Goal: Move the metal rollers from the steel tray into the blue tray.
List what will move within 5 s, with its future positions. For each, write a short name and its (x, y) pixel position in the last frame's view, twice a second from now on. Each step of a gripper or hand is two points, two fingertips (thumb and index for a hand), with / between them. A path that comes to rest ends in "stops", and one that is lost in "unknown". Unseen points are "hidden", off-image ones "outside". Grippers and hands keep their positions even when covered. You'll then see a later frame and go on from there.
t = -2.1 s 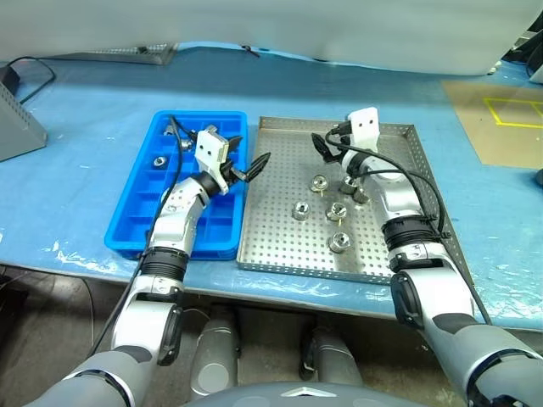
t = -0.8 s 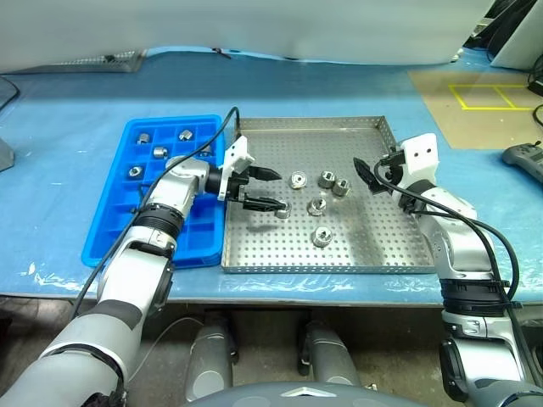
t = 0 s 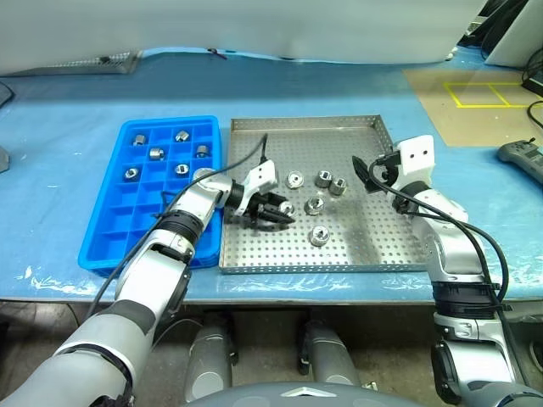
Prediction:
metal roller: (286, 209) (226, 142) (153, 162) hidden hidden (122, 222) (112, 228) (117, 225) (123, 221) hidden (118, 225)
metal roller: (294, 180) (302, 181) hidden hidden hidden (295, 180) (286, 178) (289, 177) (293, 175) (306, 176) (291, 175)
metal roller: (314, 205) (321, 208) hidden hidden hidden (314, 206) (306, 205) (311, 206) (316, 207) (328, 209) (311, 205)
metal roller: (319, 236) (324, 238) hidden hidden (337, 243) (319, 237) (311, 234) (316, 235) (321, 236) (332, 240) (317, 235)
left gripper: (288, 199)/(295, 220) (222, 137)/(239, 141) (144, 159)/(166, 159) (151, 160)/(180, 159) (200, 156)/(229, 163) (264, 145)/(286, 164) (262, 131)/(287, 145) (248, 131)/(270, 140) (234, 131)/(253, 136) (229, 129)/(246, 135) (288, 153)/(299, 161)
right gripper: (352, 156)/(389, 148) (286, 149)/(318, 136) (240, 158)/(265, 138) (249, 157)/(275, 138) (287, 159)/(316, 143) (345, 168)/(381, 159) (358, 171)/(396, 166) (338, 163)/(373, 156) (318, 156)/(351, 146) (308, 153)/(340, 142) (355, 155)/(394, 151)

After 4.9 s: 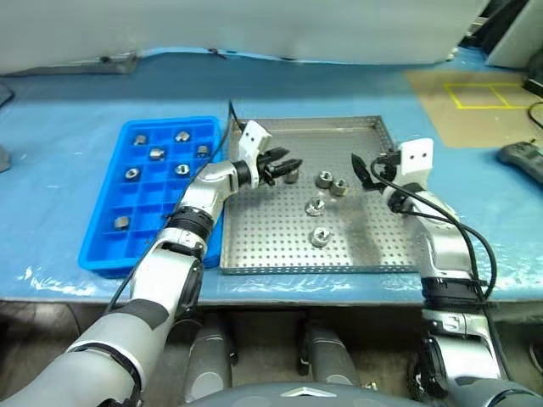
metal roller: (121, 222) (104, 235) (106, 234) (110, 231) (111, 231) (128, 218) hidden hidden hidden (126, 219) (97, 240)
metal roller: (291, 175) hidden hidden (277, 171) (273, 169) (234, 137) (181, 160) (176, 168) (186, 180) (158, 192) (126, 207)
metal roller: (315, 206) (297, 202) (300, 203) (305, 205) (305, 205) (321, 209) (341, 216) (344, 217) (342, 216) (319, 208) (294, 203)
metal roller: (324, 179) (303, 177) (306, 178) (311, 180) (313, 180) (330, 183) hidden hidden hidden (327, 181) (300, 177)
metal roller: (339, 187) (317, 183) (321, 185) (326, 186) (327, 187) (342, 191) hidden hidden hidden (342, 190) (313, 183)
metal roller: (320, 237) (305, 231) (307, 232) (311, 234) (312, 235) (325, 239) (345, 246) (347, 247) (345, 246) (323, 237) (300, 231)
left gripper: (289, 150)/(303, 160) (281, 164)/(286, 166) (279, 163)/(288, 168) (278, 163)/(291, 172) (277, 161)/(286, 167) (237, 128)/(246, 131) (178, 153)/(191, 154) (170, 161)/(190, 159) (176, 167)/(203, 165) (288, 171)/(298, 187) (300, 185)/(305, 203)
right gripper: (351, 153)/(389, 149) (372, 162)/(411, 159) (362, 161)/(401, 157) (354, 160)/(391, 157) (347, 153)/(384, 149) (295, 133)/(326, 123) (259, 135)/(286, 122) (258, 137)/(285, 125) (265, 138)/(294, 126) (357, 149)/(395, 142) (384, 159)/(424, 157)
human right hand: outside outside outside (540, 237)/(535, 233) (536, 235)/(530, 230) outside outside outside outside outside (509, 219)/(512, 212)

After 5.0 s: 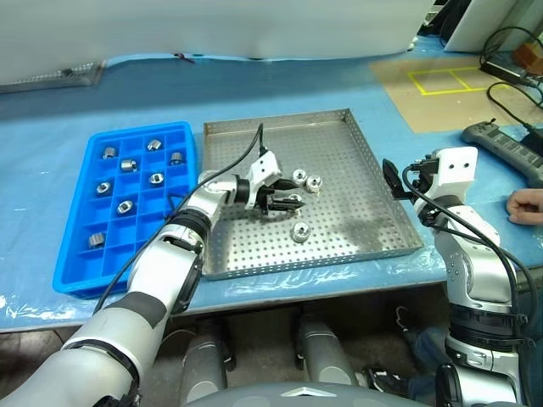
metal roller: (97, 240) (97, 239) (101, 237) hidden (155, 203) (145, 208) (131, 215) (121, 220) (124, 218) (120, 221) (119, 222)
metal roller: (126, 207) (127, 206) (131, 204) hidden (186, 179) (175, 183) (160, 189) (151, 193) (154, 193) (150, 195) (148, 196)
metal roller: (294, 203) (295, 201) (286, 180) (216, 159) (176, 208) hidden hidden hidden hidden (143, 242) (142, 243)
metal roller: (300, 177) (300, 177) (302, 177) (339, 186) hidden hidden hidden (321, 181) (329, 157) (326, 119) (315, 134)
metal roller: (313, 183) (314, 183) (316, 183) hidden hidden hidden hidden (335, 188) (345, 165) (343, 130) (332, 143)
metal roller: (300, 231) (301, 231) (303, 231) (335, 242) (344, 247) (336, 243) (325, 239) (316, 235) stops
left gripper: (300, 185)/(305, 203) (300, 188)/(306, 201) (290, 171)/(297, 180) (208, 153)/(218, 158) (170, 201)/(181, 207) (198, 189)/(211, 200) (237, 171)/(250, 186) (268, 156)/(282, 176) (268, 149)/(284, 161) (311, 125)/(306, 133) (316, 117)/(312, 133)
right gripper: (384, 159)/(424, 157) (381, 154)/(422, 152) (359, 146)/(396, 142) (277, 139)/(306, 130) (250, 146)/(277, 134) (272, 161)/(299, 149) (301, 175)/(329, 164) (322, 190)/(348, 179) (332, 165)/(350, 161) (327, 131)/(348, 125) (317, 144)/(338, 140)
human right hand: (509, 219)/(512, 212) (509, 218)/(512, 211) (512, 220)/(515, 214) outside outside outside outside (538, 247)/(539, 237) (540, 248)/(540, 239) (538, 247)/(538, 237) (537, 245)/(538, 237)

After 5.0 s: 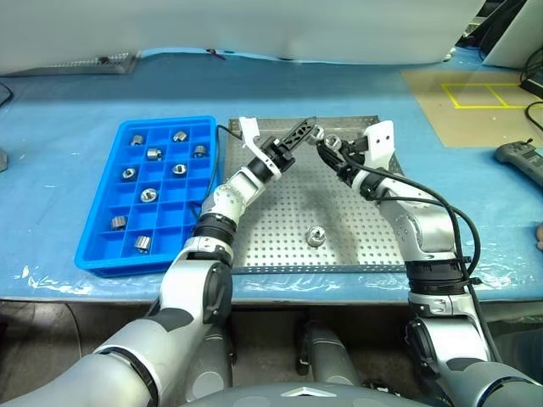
metal roller: (119, 222) (117, 223) (115, 223) (116, 222) (122, 218) (131, 211) hidden hidden hidden hidden (121, 217)
metal roller: (148, 196) (147, 196) (145, 196) (146, 195) (152, 191) (161, 187) (182, 179) (174, 181) hidden hidden hidden
metal roller: (142, 243) (141, 244) (139, 244) (140, 242) hidden (153, 233) (171, 224) (165, 227) hidden hidden hidden
metal roller: (315, 134) (309, 127) (303, 122) (281, 94) (188, 102) (179, 151) (173, 187) (193, 203) (188, 203) (183, 205) hidden
metal roller: (332, 143) (326, 138) (321, 132) (349, 73) (378, 94) (291, 132) (264, 144) (266, 138) hidden hidden (202, 187)
metal roller: (316, 236) (315, 236) (313, 235) (314, 233) (320, 237) (326, 237) (340, 242) (334, 240) (330, 239) (327, 238) (316, 235)
left gripper: (316, 117)/(312, 133) (314, 121)/(311, 131) (307, 115)/(306, 126) (276, 86)/(283, 93) (182, 92)/(191, 99) (182, 141)/(192, 151) (174, 178)/(186, 187) (182, 181)/(204, 198) (209, 167)/(226, 183) (244, 156)/(258, 174) (275, 150)/(284, 170)
right gripper: (317, 144)/(338, 140) (311, 139)/(332, 134) (308, 132)/(327, 128) (339, 75)/(353, 70) (366, 92)/(380, 90) (281, 138)/(294, 129) (254, 151)/(267, 142) (255, 144)/(270, 136) (263, 160)/(279, 147) (288, 183)/(305, 166) (311, 219)/(326, 200)
human right hand: (537, 245)/(538, 237) (536, 243)/(536, 236) (535, 242)/(535, 234) (537, 240)/(537, 231) outside outside outside outside outside outside (492, 251)/(470, 219)

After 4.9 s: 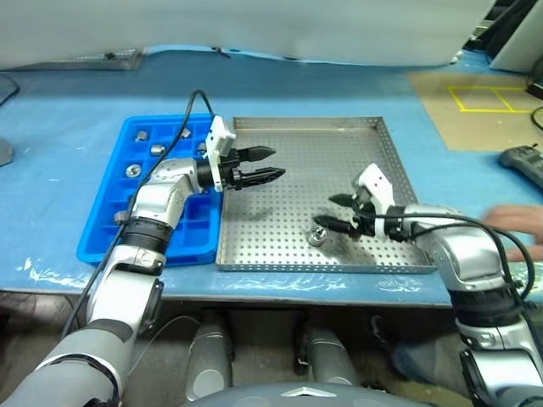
metal roller: (121, 217) hidden hidden hidden hidden (128, 213) (155, 198) (158, 196) hidden hidden hidden
metal roller: hidden hidden hidden hidden hidden (159, 188) (185, 177) (188, 176) hidden hidden hidden
metal roller: hidden hidden hidden hidden hidden (151, 235) (175, 221) (177, 219) (176, 220) (178, 219) (181, 219)
metal roller: hidden hidden hidden (174, 209) (175, 209) (178, 207) (203, 197) (205, 196) stops
metal roller: (202, 187) (203, 187) (203, 186) (203, 186) (204, 186) (208, 184) hidden hidden (234, 179) stops
metal roller: (316, 236) (314, 234) (312, 232) (303, 219) (286, 192) (245, 181) (215, 211) (217, 221) (225, 223) (229, 224) (232, 224)
left gripper: (277, 151)/(286, 171) (267, 146)/(278, 165) (258, 141)/(270, 159) (249, 134)/(264, 151) (236, 123)/(254, 138) (171, 110)/(194, 121) (135, 127)/(162, 134) (145, 136)/(171, 144) (168, 134)/(192, 142) (199, 128)/(221, 137) (230, 123)/(249, 132)
right gripper: (312, 218)/(328, 198) (305, 223)/(318, 206) (298, 229)/(308, 214) (286, 221)/(295, 207) (268, 194)/(278, 182) (225, 184)/(236, 171) (199, 220)/(202, 204) (201, 231)/(202, 214) (222, 222)/(228, 205) (246, 205)/(259, 188) (271, 188)/(290, 170)
human right hand: (504, 255)/(482, 222) (445, 235)/(421, 209) (387, 214)/(360, 195) (349, 194)/(322, 178) (370, 184)/(338, 171) (446, 209)/(419, 194) (523, 283)/(503, 273) (511, 318)/(493, 313) (418, 246)/(400, 241) (320, 205)/(302, 197) (222, 163)/(204, 153)

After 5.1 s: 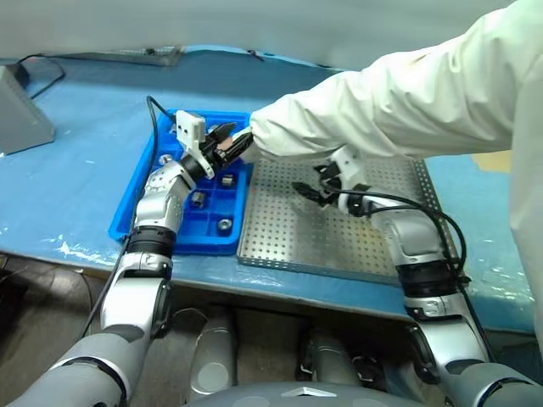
metal roller: hidden (128, 215) (127, 215) (121, 219) (121, 219) (119, 221) (110, 228) (103, 233) hidden hidden hidden
metal roller: hidden hidden (159, 187) (169, 179) (258, 185) (311, 188) (305, 184) (295, 160) (249, 167) (202, 174) (187, 178)
metal roller: hidden hidden (151, 236) (145, 239) (145, 240) (144, 241) (136, 248) (130, 253) (148, 240) (167, 228) (176, 222)
metal roller: (198, 199) hidden hidden (171, 209) hidden (170, 211) (162, 216) (156, 220) (175, 211) (194, 203) (203, 198)
metal roller: (227, 180) (208, 185) hidden hidden hidden hidden hidden (185, 193) (204, 188) (223, 182) (232, 179)
metal roller: (224, 226) (207, 232) (208, 231) hidden hidden hidden hidden hidden hidden (227, 226) (228, 226)
left gripper: (236, 123)/(254, 132) (262, 123)/(279, 134) (290, 157)/(302, 176) (288, 171)/(301, 189) (288, 166)/(301, 183) (291, 168)/(304, 184) (296, 171)/(311, 185) (295, 153)/(313, 162) (244, 160)/(263, 164) (193, 166)/(212, 166) (173, 167)/(200, 165)
right gripper: (292, 183)/(313, 167) (325, 161)/(354, 150) (338, 155)/(368, 144) (355, 172)/(389, 166) (359, 163)/(393, 158) (360, 159)/(395, 155) (356, 166)/(391, 162) (338, 167)/(372, 162) (304, 162)/(334, 153) (271, 158)/(297, 145) (258, 157)/(283, 142)
human right hand: (219, 158)/(199, 146) (184, 162)/(160, 159) (160, 189)/(154, 182) (172, 169)/(165, 163) (279, 138)/(275, 130) (412, 79)/(407, 68) outside outside outside outside outside

